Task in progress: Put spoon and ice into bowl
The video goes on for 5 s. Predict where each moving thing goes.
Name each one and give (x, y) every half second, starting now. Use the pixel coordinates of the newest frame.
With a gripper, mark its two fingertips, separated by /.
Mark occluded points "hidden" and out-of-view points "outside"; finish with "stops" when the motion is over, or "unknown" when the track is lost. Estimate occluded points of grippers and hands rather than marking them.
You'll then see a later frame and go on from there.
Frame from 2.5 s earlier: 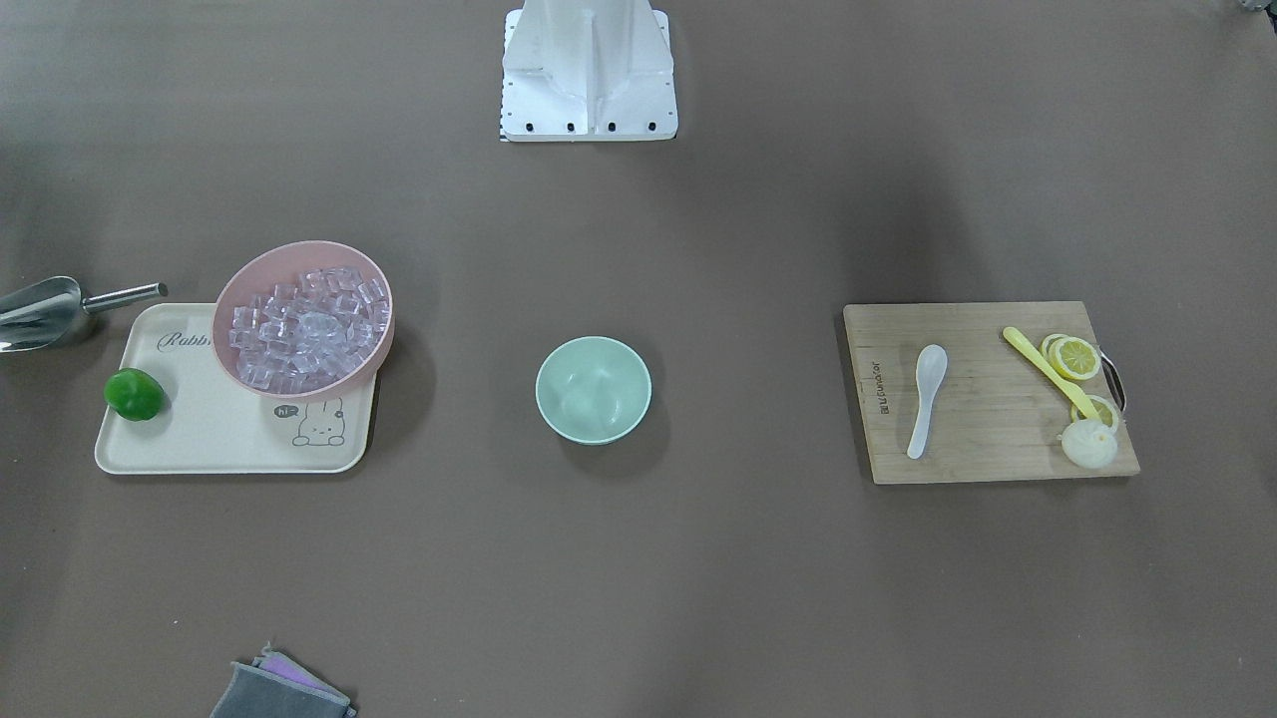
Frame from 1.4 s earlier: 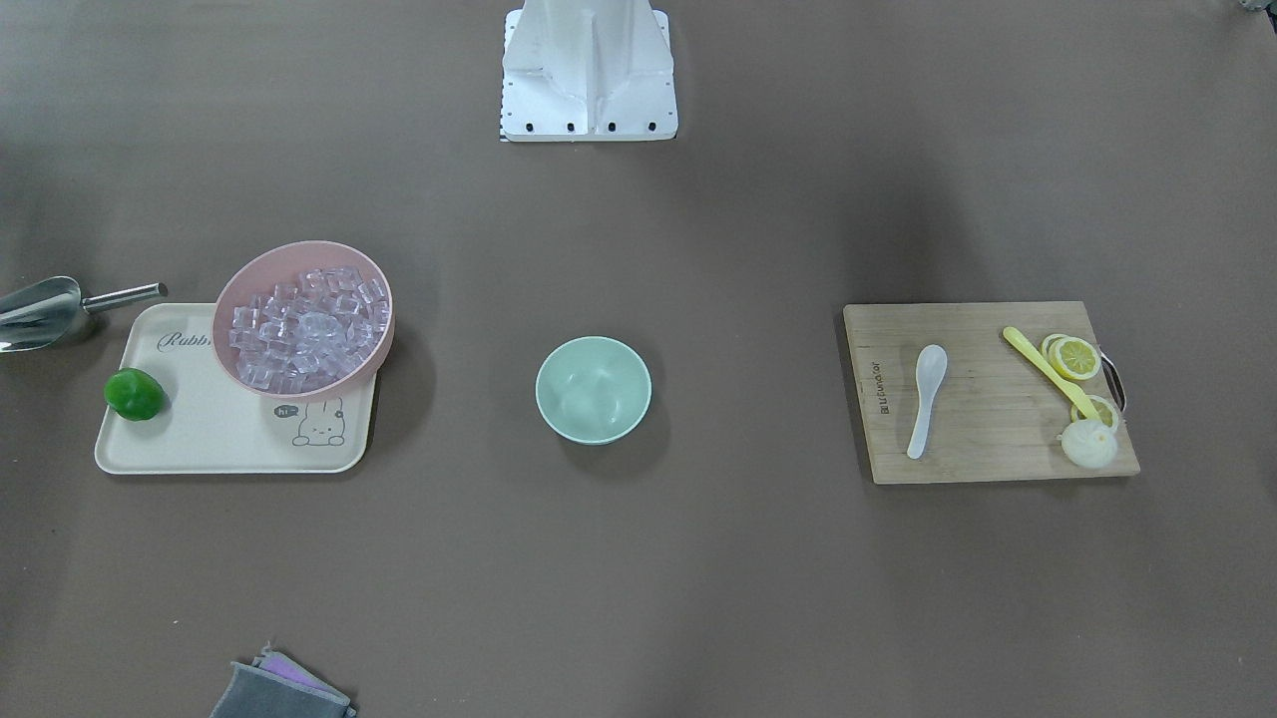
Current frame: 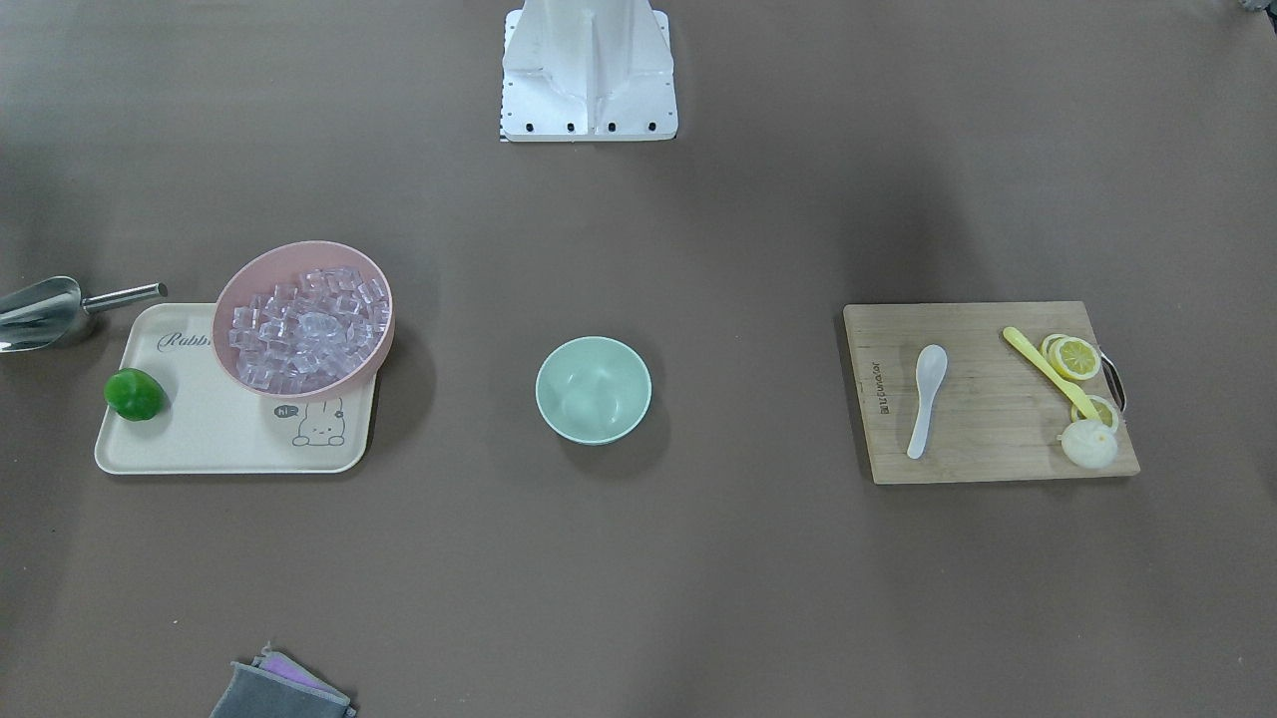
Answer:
robot's left gripper: outside outside outside outside/(1272, 327) (1215, 389)/(1128, 365) (1113, 405)/(1031, 375) (1064, 423)/(987, 395) stops
robot's right gripper: outside outside outside outside outside outside (149, 349)/(61, 372) (326, 308)/(249, 333) (360, 298)/(289, 324) (352, 299)/(282, 324) (351, 306)/(283, 329)

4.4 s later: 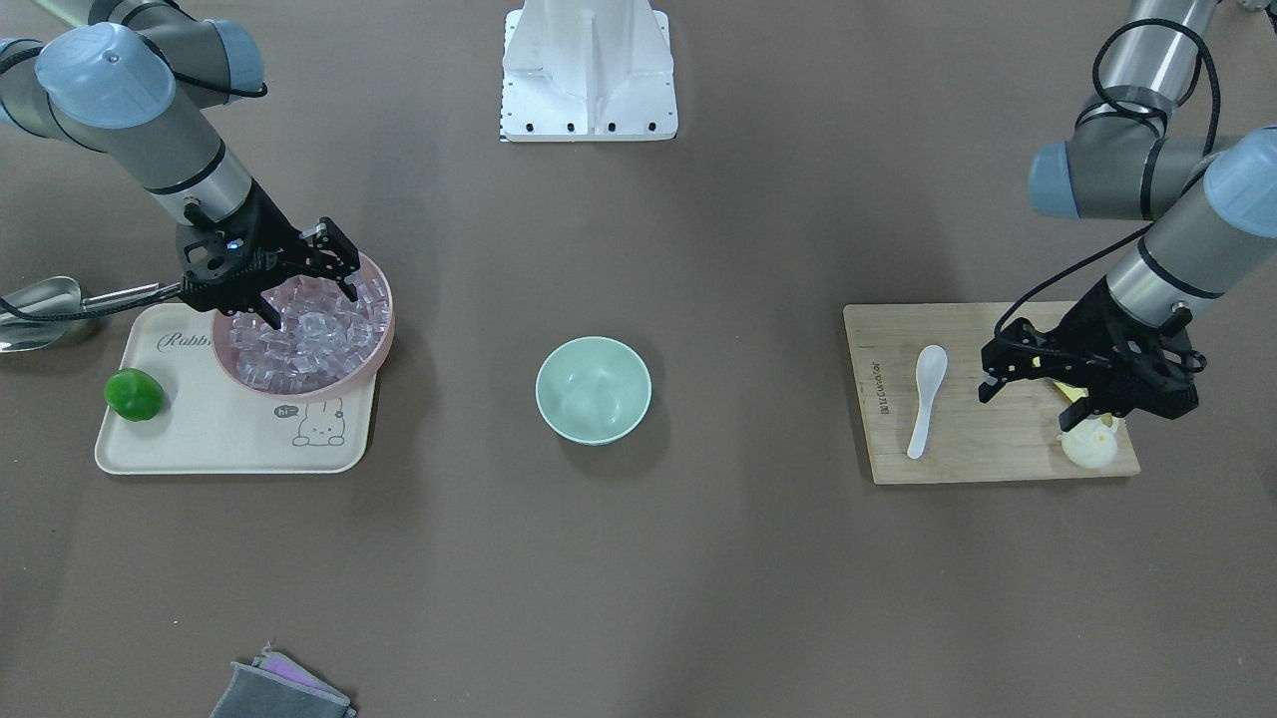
clear ice cube: (327, 319) (327, 319) (327, 319) (327, 319) (337, 319) (366, 319) (395, 319) (425, 324) (454, 334) (474, 337) (491, 340)
robot's left gripper: (1058, 425)/(983, 399) (1058, 426)/(983, 399) (1058, 426)/(983, 399) (1058, 426)/(983, 400) (1056, 426)/(981, 400) (1013, 418)/(942, 390) (973, 424)/(911, 399) (954, 427)/(901, 405) (943, 427)/(900, 410) (929, 424)/(914, 418) (930, 426)/(919, 421)
robot's right gripper: (353, 299)/(283, 323) (350, 305)/(282, 328) (352, 307)/(288, 328) (336, 318)/(316, 324) (350, 307)/(332, 314) (393, 296)/(376, 303) (407, 303)/(389, 311) (438, 322)/(420, 331) (468, 331)/(449, 339) (490, 333)/(472, 341) (502, 331)/(483, 339)

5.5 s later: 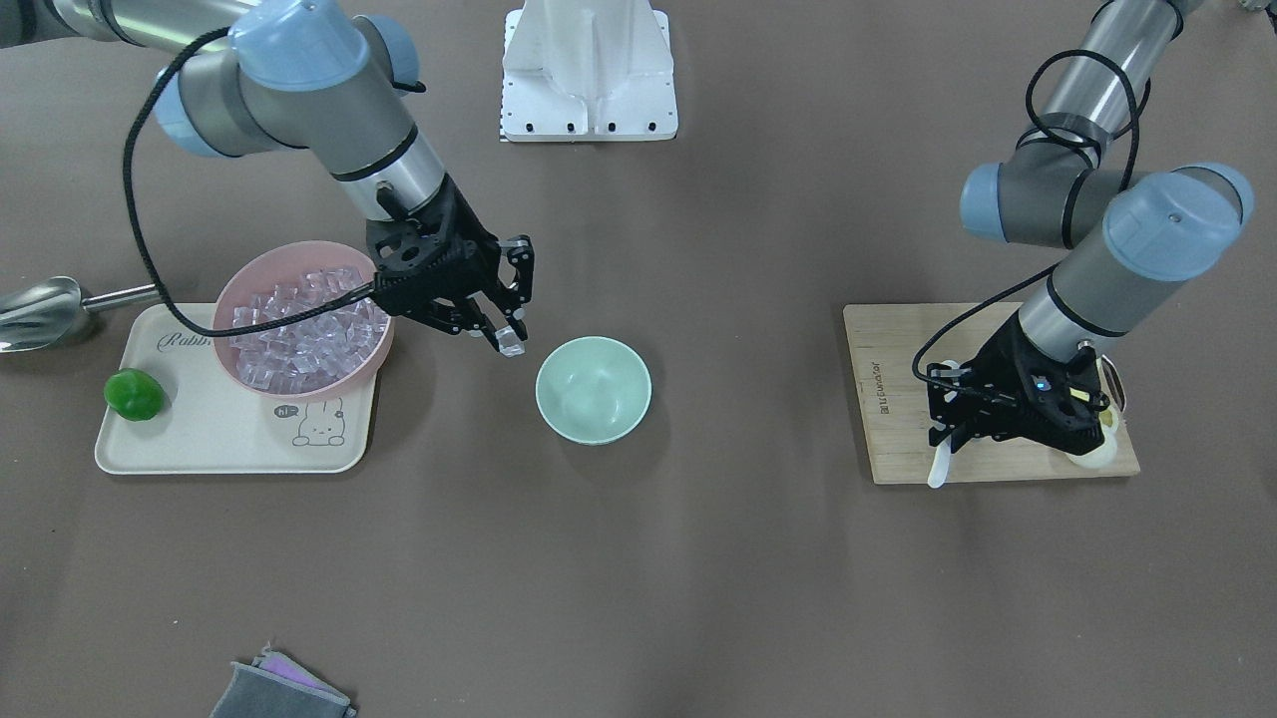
white spoon: (946, 419) (903, 420) (861, 420) (818, 416) (747, 411) (658, 405) (638, 406) (622, 406) (609, 407) stops
clear ice cube: (509, 343) (563, 348) (599, 363) (593, 402) (590, 416) stops
robot's left gripper: (942, 449)/(929, 445) (897, 455)/(884, 453) (878, 453)/(866, 451) (850, 446)/(837, 445) (763, 439)/(751, 440) (676, 433)/(664, 434) (627, 414)/(616, 415) (622, 404)/(604, 406) (725, 407)/(655, 416) (950, 399)/(864, 394) (1253, 369)/(1154, 355)
robot's right gripper: (531, 343)/(513, 351) (594, 344)/(577, 351) (620, 365)/(603, 371) (603, 386)/(572, 396) (558, 359)/(483, 386) (380, 369)/(301, 401) (266, 386)/(184, 419) (231, 394)/(146, 426) (121, 397)/(26, 432) outside outside

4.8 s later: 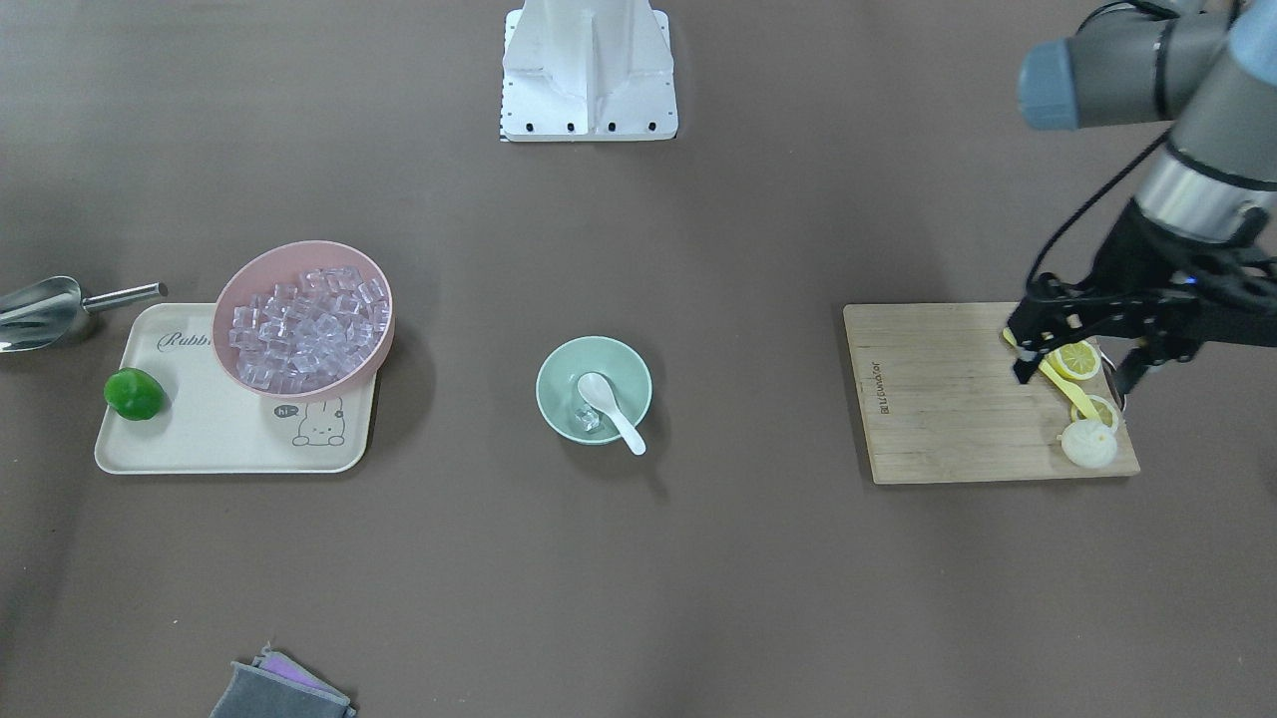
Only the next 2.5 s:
robot's left gripper: (1112, 390)/(1020, 380) outside/(1267, 324) outside outside stops

